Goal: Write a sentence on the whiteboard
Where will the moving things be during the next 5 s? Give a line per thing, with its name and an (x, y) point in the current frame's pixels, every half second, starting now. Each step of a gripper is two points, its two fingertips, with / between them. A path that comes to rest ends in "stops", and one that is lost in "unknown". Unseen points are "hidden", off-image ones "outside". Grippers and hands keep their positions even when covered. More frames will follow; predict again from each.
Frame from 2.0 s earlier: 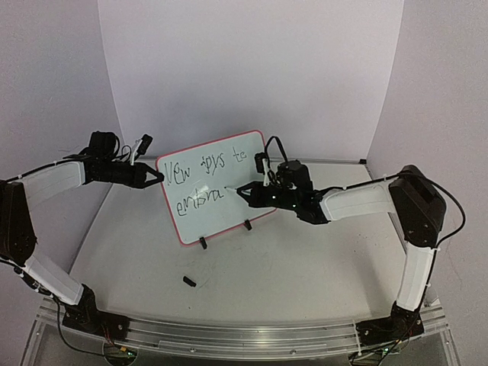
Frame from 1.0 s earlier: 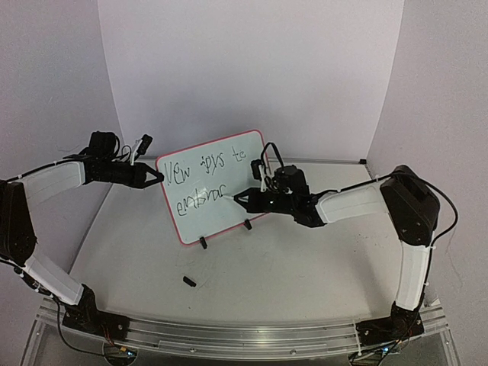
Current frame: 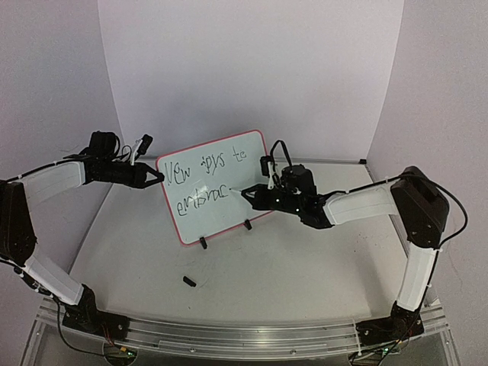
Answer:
white marker pen: (249, 194) (248, 194) (251, 191) (250, 193) (249, 196) (249, 198) (255, 196) (258, 193) (259, 198) (264, 188) (269, 177)
right gripper: (241, 194)/(242, 191) (240, 194)/(240, 190) (243, 190)/(244, 187) (242, 192)/(243, 189) (241, 195)/(242, 191) (241, 197)/(242, 194) (246, 195)/(247, 192) (250, 192)/(251, 188) (250, 197)/(251, 194) (256, 187)/(257, 183) (262, 177)/(263, 173)

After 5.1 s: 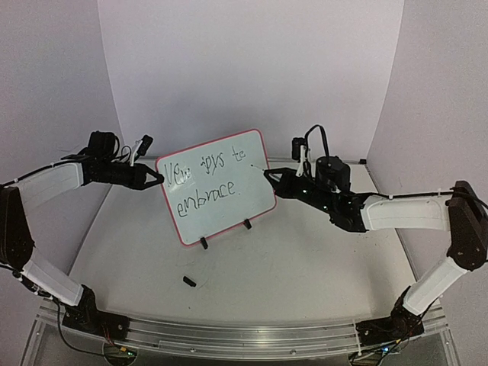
white marker pen: (271, 174) (281, 179) (291, 179) (293, 192) (284, 211) (278, 217) (277, 217) (279, 218) (281, 218) (283, 218) (285, 219)
left gripper: (163, 181)/(163, 177) (159, 185)/(158, 181) (153, 193)/(152, 189) (155, 214)/(154, 210) (184, 265)/(184, 260) (195, 282)/(197, 274) (195, 285)/(200, 276) (197, 287)/(201, 280) (195, 287)/(199, 281) (191, 287)/(197, 281) (188, 295)/(193, 289)
right gripper: (263, 174)/(265, 170) (273, 177)/(275, 173) (283, 177)/(284, 173) (285, 191)/(286, 187) (276, 211)/(276, 207) (269, 217)/(270, 212) (269, 217)/(269, 212) (270, 218)/(271, 213) (272, 218)/(273, 213) (275, 218)/(275, 214) (276, 219)/(277, 215)

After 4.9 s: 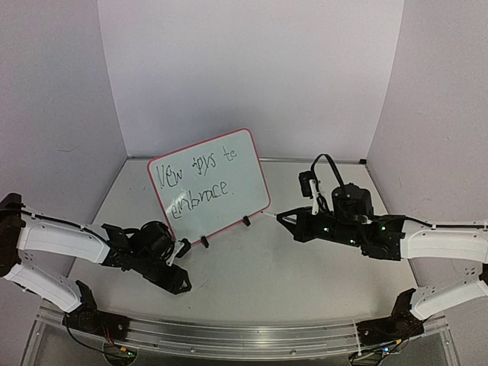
white marker pen: (284, 219) (286, 219) (288, 219) (290, 221) (284, 230) (275, 240) (262, 252) (255, 261) (252, 263) stops
black marker cap: hidden hidden hidden (199, 296) (210, 282) (219, 273) (226, 274) stops
left gripper: (187, 291)/(191, 286) (192, 302)/(197, 298) (197, 306)/(203, 302) (197, 302)/(203, 295) (208, 288)/(210, 281) (217, 278)/(217, 273) (224, 279)/(224, 274) stops
right gripper: (276, 219)/(277, 214) (277, 219)/(278, 215) (280, 219)/(281, 215) (283, 221)/(284, 217) (279, 231)/(279, 228) (273, 242)/(272, 238) (261, 254)/(259, 250) (256, 261)/(254, 257) (253, 264)/(251, 259) (250, 265)/(248, 260) (248, 266)/(245, 261)

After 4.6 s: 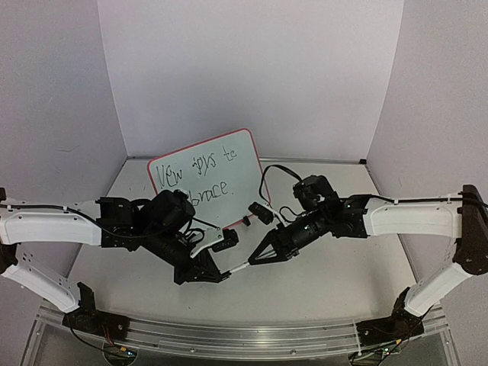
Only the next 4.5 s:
white marker pen: (249, 264) (249, 263) (250, 262) (251, 263) (251, 263) (250, 264) (255, 256) (274, 237) (264, 255) (263, 255)
black marker cap: (224, 275) (227, 274) (230, 272) (231, 273) (231, 273) (231, 274) (236, 264) (257, 238) (249, 246) (249, 247)
left gripper: (222, 281)/(222, 275) (225, 279)/(225, 274) (227, 278)/(227, 272) (229, 278)/(229, 273) (229, 278)/(229, 273) (229, 279)/(229, 273) (226, 272)/(225, 265) (197, 252)/(198, 247) (170, 245)/(171, 240) (144, 244)/(149, 235)
right gripper: (250, 265)/(248, 260) (248, 266)/(245, 261) (246, 267)/(242, 262) (246, 268)/(243, 263) (246, 268)/(243, 263) (245, 268)/(242, 264) (249, 261)/(247, 256) (270, 235)/(270, 231) (279, 232)/(277, 227) (313, 222)/(300, 216)

